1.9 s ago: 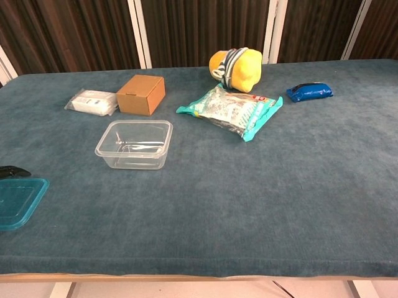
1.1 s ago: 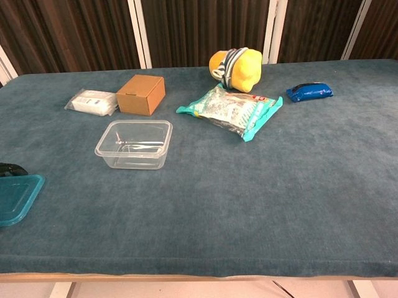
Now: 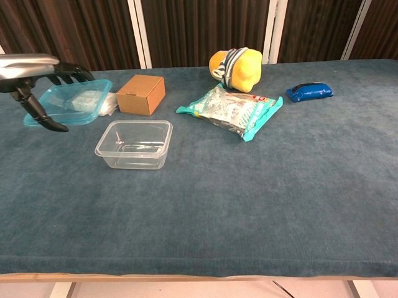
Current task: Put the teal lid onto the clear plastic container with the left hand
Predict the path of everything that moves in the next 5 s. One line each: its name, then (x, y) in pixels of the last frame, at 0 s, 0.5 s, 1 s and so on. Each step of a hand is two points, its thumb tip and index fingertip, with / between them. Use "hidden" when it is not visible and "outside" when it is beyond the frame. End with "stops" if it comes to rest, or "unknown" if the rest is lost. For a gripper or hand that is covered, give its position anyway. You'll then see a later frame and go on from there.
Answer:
teal plastic lid: (69, 104) (120, 113) (139, 122) (141, 128) (139, 130) (132, 130) (129, 129) (131, 129) stops
left robot hand: (68, 130)/(95, 80) (120, 137)/(142, 94) (138, 145)/(159, 103) (141, 151)/(162, 110) (140, 153)/(159, 112) (133, 153)/(152, 113) (130, 152)/(149, 111) (132, 153)/(150, 110) (130, 152)/(150, 108) (125, 149)/(147, 107) (111, 142)/(137, 108)

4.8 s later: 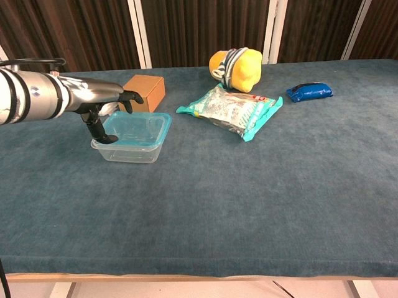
teal plastic lid: (134, 129) (134, 129) (129, 129) (130, 131) (131, 133) (133, 133) (132, 133) (129, 133) stops
left robot hand: (118, 138)/(142, 102) (102, 148)/(130, 115) (93, 153)/(121, 120) (89, 152)/(118, 120) (108, 146)/(137, 111) (152, 133)/(183, 91) (174, 147)/(204, 108) (165, 157)/(193, 124) (154, 155)/(182, 124) (155, 146)/(183, 114) (133, 134)/(158, 103)

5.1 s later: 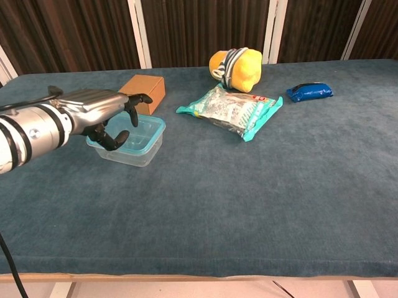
left robot hand: (128, 132)/(152, 101) (131, 141)/(155, 112) (122, 121)/(145, 92) (108, 111)/(128, 87) (110, 119)/(130, 97) (112, 121)/(132, 98) (98, 116)/(124, 91) (92, 132)/(118, 107) (96, 139)/(122, 114) (97, 141)/(123, 116) (89, 124)/(114, 90)

